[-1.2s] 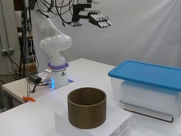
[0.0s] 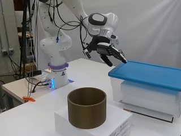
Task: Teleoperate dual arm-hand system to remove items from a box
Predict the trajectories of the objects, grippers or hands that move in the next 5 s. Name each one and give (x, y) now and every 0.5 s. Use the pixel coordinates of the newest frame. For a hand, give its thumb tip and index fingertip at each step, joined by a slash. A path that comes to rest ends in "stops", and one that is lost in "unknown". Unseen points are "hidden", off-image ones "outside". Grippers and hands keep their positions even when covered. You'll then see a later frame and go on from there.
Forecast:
blue plastic lid: (151, 75) (152, 74) (153, 73) (154, 71) (155, 64) (160, 64) (165, 72) hidden hidden hidden hidden
clear plastic bin: (148, 92) (148, 91) (149, 90) (150, 87) (149, 88) stops
white cardboard box: (150, 89) (151, 88) (152, 86) (153, 84) (152, 86) stops
five-fingered robot hand: (111, 65)/(126, 61) (113, 68)/(130, 66) (114, 65)/(128, 60) (115, 61)/(128, 58) (117, 50)/(130, 46) (127, 36)/(142, 32) (141, 32)/(157, 26) (146, 50)/(159, 46) (147, 67)/(158, 68) (144, 75)/(157, 79) (143, 75)/(157, 77)

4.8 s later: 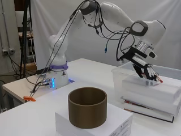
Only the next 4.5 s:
red and white snack packet: (151, 78) (149, 75) (146, 75) (144, 75) (143, 75) (139, 73) (137, 46) (84, 54) (79, 66) (87, 106)
white cardboard box: (152, 86) (155, 86) stops
five-fingered robot hand: (142, 77)/(158, 80) (144, 73)/(155, 73) (147, 65)/(162, 70) (141, 68)/(155, 75) (138, 71)/(153, 78) (137, 71)/(148, 71) (132, 42)/(144, 41) (79, 51)/(85, 49) (75, 51)/(82, 50) (87, 45)/(98, 47)

